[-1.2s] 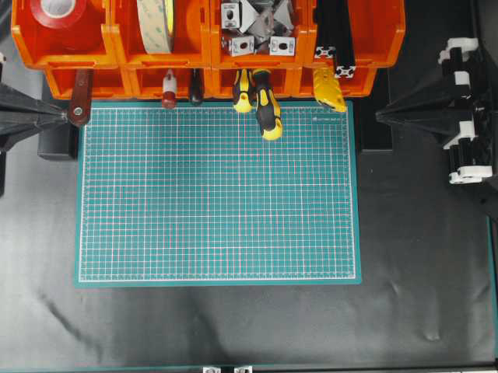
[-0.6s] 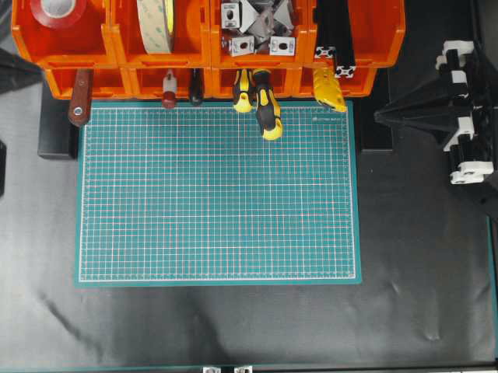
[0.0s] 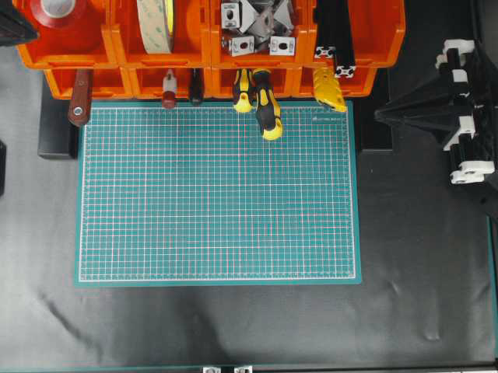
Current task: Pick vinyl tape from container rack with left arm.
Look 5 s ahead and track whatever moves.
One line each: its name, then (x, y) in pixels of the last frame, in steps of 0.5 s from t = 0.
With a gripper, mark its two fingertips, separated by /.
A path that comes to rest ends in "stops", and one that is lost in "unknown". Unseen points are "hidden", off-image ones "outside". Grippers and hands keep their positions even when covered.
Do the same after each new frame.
red vinyl tape roll: (58, 6) (58, 7) (60, 7) (62, 7) (63, 6) hidden (146, 145) (196, 201) (207, 212) hidden (210, 209)
robot's left gripper: (43, 32)/(43, 40) outside/(65, 59) outside/(67, 58) (76, 5)/(77, 62) (75, 12)/(76, 45) outside/(69, 16) (119, 106)/(115, 130) (206, 223)/(200, 241) (210, 224)/(206, 239) (213, 215)/(209, 230) (220, 193)/(209, 246)
robot's right gripper: (385, 115)/(384, 105) (386, 111)/(385, 102) (387, 111)/(386, 101) (397, 107)/(395, 97) (402, 107)/(401, 97) (402, 108)/(401, 98) (402, 108)/(401, 98) (405, 107)/(404, 97) (418, 103)/(416, 93) (421, 104)/(419, 94) (424, 104)/(422, 94)

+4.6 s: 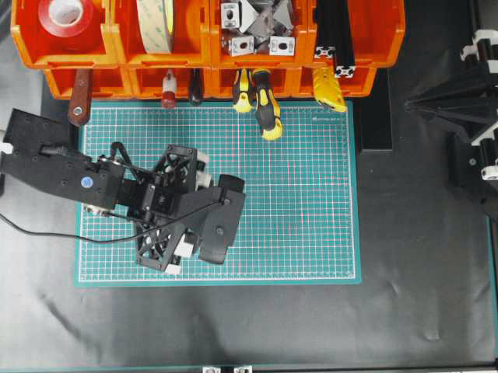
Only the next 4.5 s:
robot's left gripper: (214, 206)/(206, 237) (221, 193)/(210, 248) (154, 182)/(137, 247) (41, 139)/(17, 204) (24, 107)/(5, 171) (29, 110)/(9, 172) (21, 112)/(0, 177) (25, 116)/(8, 180) stops
robot's right gripper: (421, 105)/(419, 94) (423, 106)/(421, 96) (421, 118)/(419, 109) (419, 120)/(417, 110) (426, 126)/(424, 116) (434, 122)/(432, 112) (427, 127)/(424, 117) (424, 131)/(423, 121) (424, 135)/(422, 125) (421, 138)/(419, 128)

